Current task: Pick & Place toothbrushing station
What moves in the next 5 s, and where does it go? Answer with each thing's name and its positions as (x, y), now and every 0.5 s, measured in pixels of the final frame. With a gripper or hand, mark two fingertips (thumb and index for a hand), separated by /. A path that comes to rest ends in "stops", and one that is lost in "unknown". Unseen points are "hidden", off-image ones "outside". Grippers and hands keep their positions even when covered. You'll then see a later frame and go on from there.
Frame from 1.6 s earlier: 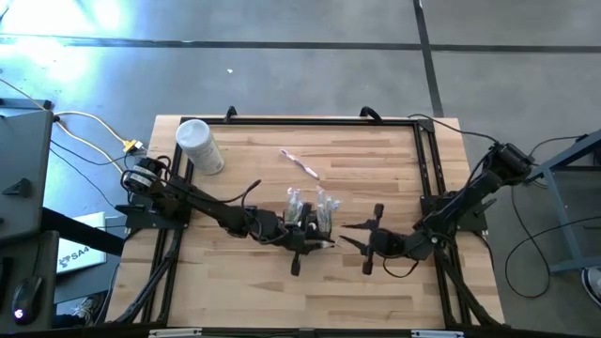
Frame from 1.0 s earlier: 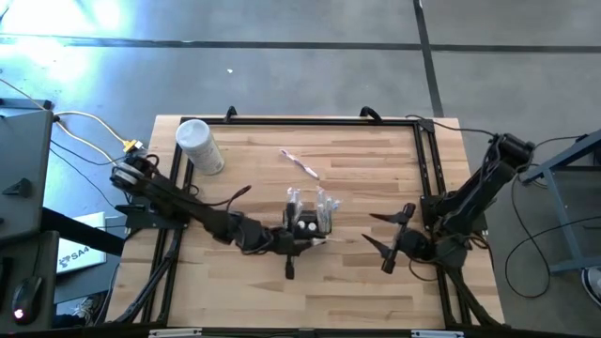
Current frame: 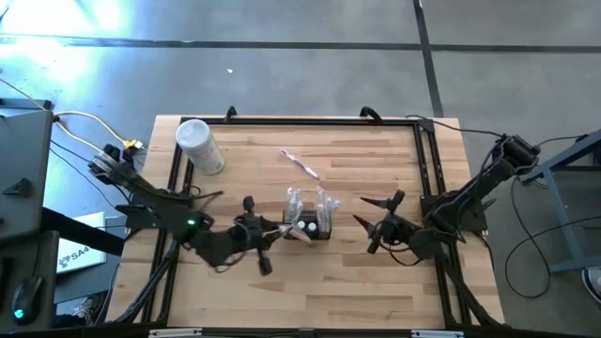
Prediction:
wrapped white toothbrush: (295, 232) (293, 225) (291, 218) (290, 213) stops
robot's left gripper: (293, 225)/(294, 226) (286, 212)/(287, 213) (288, 202)/(289, 203) (295, 213)/(296, 214) (294, 216)/(295, 217) (293, 216)/(295, 220) (292, 209)/(298, 225) (288, 198)/(294, 216) (255, 157)/(261, 177) (264, 120)/(269, 136) (261, 117)/(262, 132)
robot's right gripper: (354, 214)/(361, 200) (345, 211)/(351, 196) (347, 214)/(352, 200) (349, 222)/(353, 207) (349, 223)/(353, 209) (349, 224)/(353, 210) (349, 230)/(353, 216) (350, 236)/(354, 222) (350, 242)/(355, 229) (343, 259)/(346, 246) (342, 263)/(345, 250)

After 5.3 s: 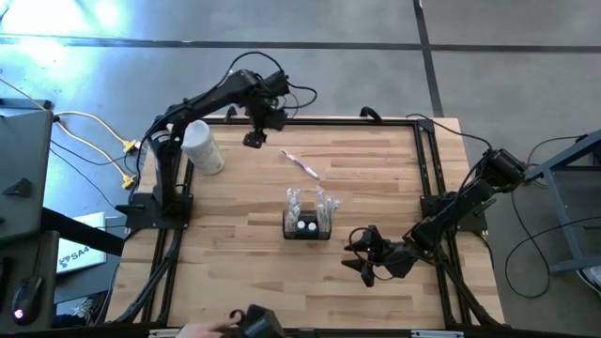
wrapped pink and white toothbrush: (300, 164) (300, 164) (300, 164) (300, 164) (300, 164) (300, 164) (300, 164) (301, 163) (303, 161) (290, 159) (281, 164)
hand on the right: (224, 334)/(237, 322) (224, 329)/(238, 315) (225, 324)/(239, 308) (232, 327)/(247, 310) (243, 331)/(264, 310) (246, 330)/(268, 307) (248, 328)/(272, 305) (250, 329)/(272, 308) (251, 330)/(267, 313) outside outside
robot's left gripper: (270, 128)/(265, 142) (266, 132)/(260, 143) (279, 138)/(274, 148) (283, 142)/(279, 153) (286, 145)/(283, 157) (286, 143)/(282, 155) (291, 143)/(287, 155) (292, 148)/(287, 160) (286, 156)/(285, 156) (273, 154)/(273, 154) (259, 148)/(259, 148)

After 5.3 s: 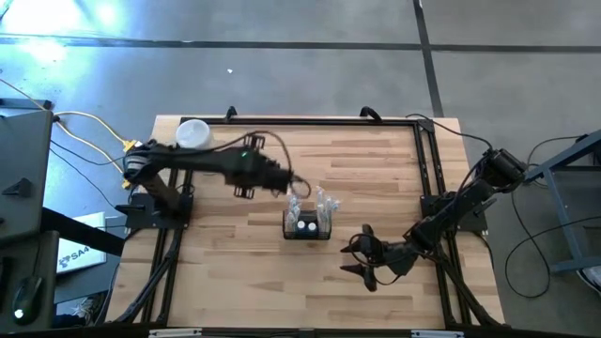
wrapped pink and white toothbrush: (279, 170) (280, 173) (283, 216) (302, 251) (320, 253) (329, 249) (329, 242) (330, 236) (340, 228) (363, 219) (386, 209)
robot's left gripper: (251, 158)/(251, 158) (257, 157)/(257, 157) (271, 195)/(271, 195) (300, 234)/(300, 234) (320, 235)/(320, 235) (329, 231)/(329, 231) (330, 233)/(329, 233) (331, 233)/(329, 233) (337, 233)/(331, 234) (327, 218)/(320, 222) (299, 193)/(297, 206)
robot's right gripper: (341, 267)/(341, 253) (337, 263)/(338, 248) (335, 263)/(335, 248) (331, 255)/(329, 238) (327, 249)/(324, 235) (325, 246)/(323, 232) (324, 243)/(324, 241) (325, 242)/(324, 241) (336, 234)/(336, 232) (369, 216)/(370, 215) (401, 202)/(402, 200)

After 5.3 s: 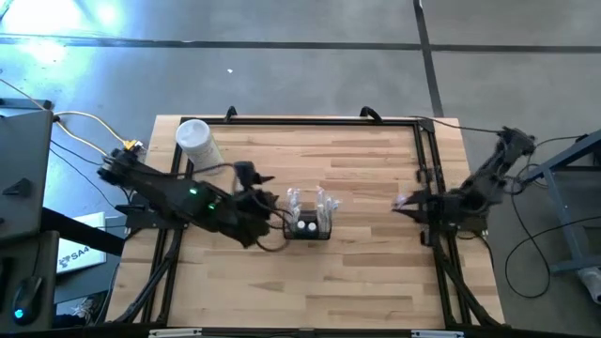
wrapped pink and white toothbrush: (400, 204) (367, 222) (328, 209) (320, 214) (321, 219) (319, 214) (321, 217) (321, 218) (321, 217) (324, 216) (325, 213)
robot's left gripper: (276, 177)/(280, 195) (256, 181)/(260, 199) (246, 185)/(249, 202) (246, 187)/(249, 204) (248, 188)/(250, 205) (248, 188)/(250, 205) (248, 189)/(250, 206) (248, 189)/(250, 206) (250, 194)/(251, 211) (253, 198)/(254, 215) (254, 198)/(254, 216)
robot's right gripper: (391, 210)/(391, 208) (364, 227)/(363, 226) (325, 215)/(324, 214) (316, 218)/(315, 216) (316, 226)/(315, 225) (318, 217)/(318, 216) (319, 227)/(319, 226) (318, 227)/(317, 226) (314, 228)/(313, 227) (313, 230)/(313, 226) (322, 229)/(323, 213)

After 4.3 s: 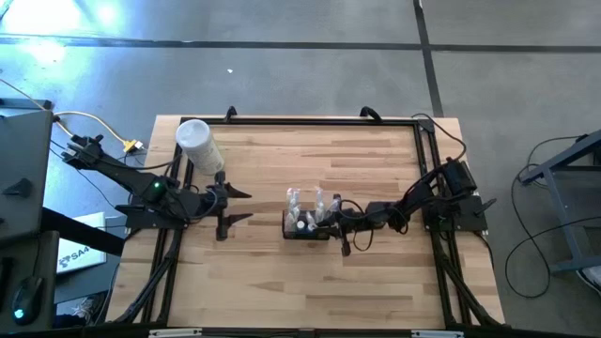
robot's left gripper: (253, 197)/(254, 214) (253, 198)/(254, 216) (254, 198)/(254, 216) (254, 199)/(254, 216) (253, 197)/(253, 215) (244, 191)/(244, 196) (241, 203)/(241, 203) (233, 215)/(233, 216) stops
robot's right gripper: (313, 230)/(313, 229) (316, 237)/(315, 225) (325, 231)/(325, 215) (329, 230)/(330, 214) (353, 225)/(354, 210) (378, 210)/(378, 209) (375, 215)/(375, 215) (373, 210)/(373, 210) (372, 202)/(372, 202) (377, 197)/(377, 196) (366, 201)/(366, 201)

